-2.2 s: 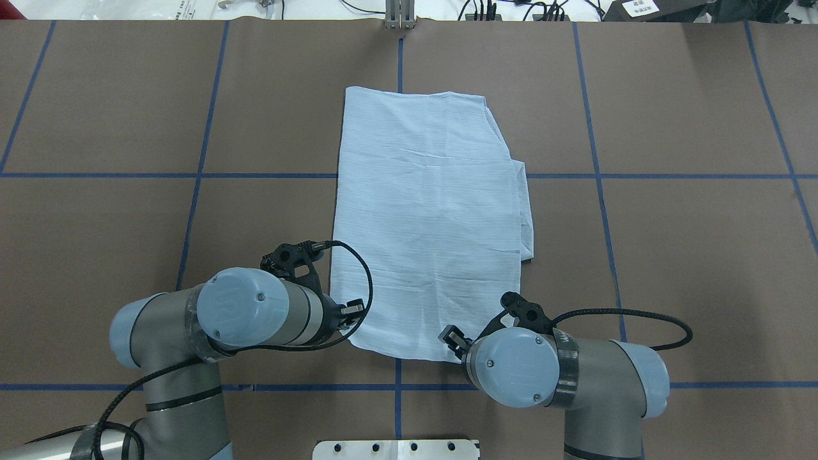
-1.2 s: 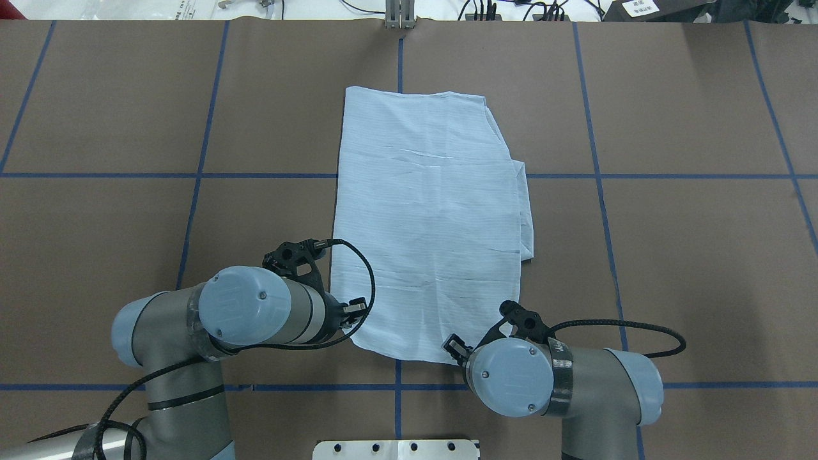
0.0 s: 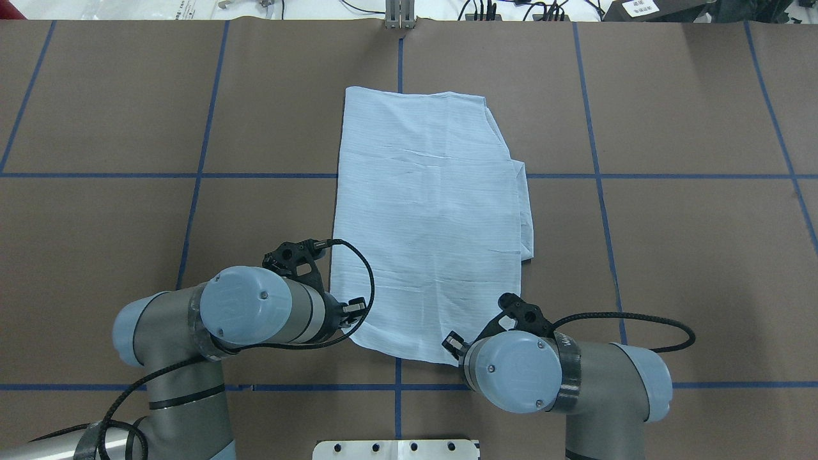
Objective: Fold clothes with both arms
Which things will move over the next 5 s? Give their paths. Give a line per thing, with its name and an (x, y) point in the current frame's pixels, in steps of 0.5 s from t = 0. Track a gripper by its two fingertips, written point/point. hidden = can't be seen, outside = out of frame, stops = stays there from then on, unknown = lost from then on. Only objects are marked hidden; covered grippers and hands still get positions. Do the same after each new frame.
light blue shirt: (431, 225) (431, 225) (431, 225) (431, 225) (431, 225) (431, 225) (431, 225) (431, 225) (431, 225) (431, 227) (432, 242)
robot's left gripper: (347, 321)/(347, 321) (346, 321)/(347, 321) (346, 321)/(347, 320) (346, 320)/(346, 320) (345, 321)/(346, 321) (345, 321)/(345, 321) (344, 321)/(344, 321) (344, 321)/(344, 321) (346, 317)/(346, 317) (358, 306)/(358, 306) (364, 326)/(364, 326)
robot's right gripper: (472, 364)/(472, 364) (467, 360)/(477, 368) (450, 348)/(489, 381) (445, 347)/(484, 380) (447, 347)/(487, 380) (449, 348)/(486, 379) (453, 352)/(479, 374) (460, 359)/(467, 365) (462, 360)/(462, 360) stops

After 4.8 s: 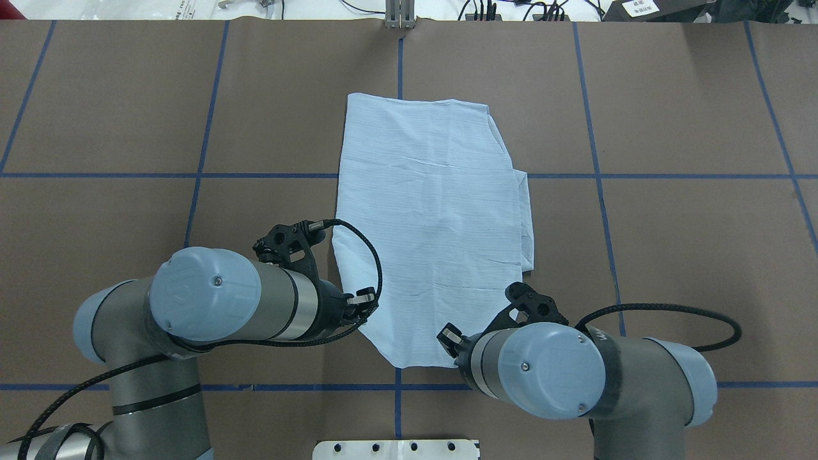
light blue shirt: (432, 230) (431, 262) (424, 297) (418, 297) (418, 275) (420, 265) (420, 257) (420, 252) (421, 250) stops
robot's left gripper: (362, 315)/(363, 315) (361, 369)/(362, 369) (349, 417)/(350, 417) (330, 325)/(331, 325) (344, 264)/(344, 264) (343, 221)/(344, 221) (354, 197)/(355, 197) (351, 186)/(351, 186) (357, 172)/(358, 172) (354, 167)/(355, 167) (336, 166)/(363, 151)
robot's right gripper: (462, 361)/(462, 361) (452, 390)/(452, 390) (449, 424)/(449, 424) (461, 353)/(461, 354) (468, 274)/(468, 274) (468, 221)/(468, 221) (455, 188)/(455, 188) (454, 182)/(454, 182) (461, 181)/(461, 181) (461, 181)/(462, 181) (459, 169)/(481, 188)

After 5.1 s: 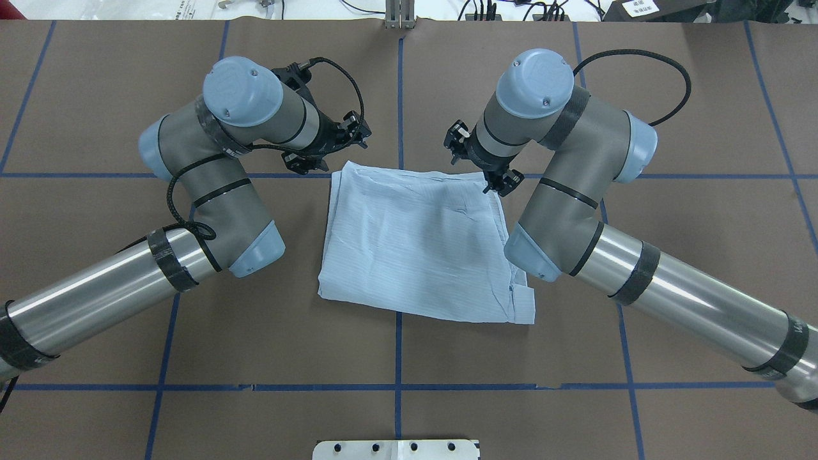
robot's left gripper: (330, 165)/(362, 146) (279, 151)/(321, 133) (187, 133)/(240, 125) (53, 113)/(111, 122) outside outside outside outside outside outside outside
robot's right gripper: (458, 166)/(485, 189) (468, 153)/(509, 178) (585, 130)/(639, 137) (758, 143)/(816, 137) outside outside outside outside outside outside outside

